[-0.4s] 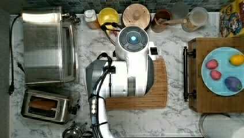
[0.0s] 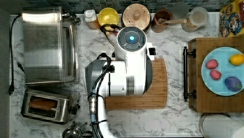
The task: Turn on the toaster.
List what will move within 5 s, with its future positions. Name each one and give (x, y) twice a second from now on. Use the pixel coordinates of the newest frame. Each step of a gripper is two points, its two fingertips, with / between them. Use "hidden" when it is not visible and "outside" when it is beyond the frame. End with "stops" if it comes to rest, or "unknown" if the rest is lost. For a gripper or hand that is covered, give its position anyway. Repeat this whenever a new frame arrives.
gripper: (127, 66)/(124, 64) (123, 67)/(120, 65) (103, 77)/(99, 76) (83, 88)/(79, 87) (72, 102)/(68, 102) (71, 110)/(67, 110) (77, 109)/(74, 108) (77, 110)/(73, 109) (75, 110)/(71, 109) (77, 110)/(74, 109) (79, 108)/(76, 108)

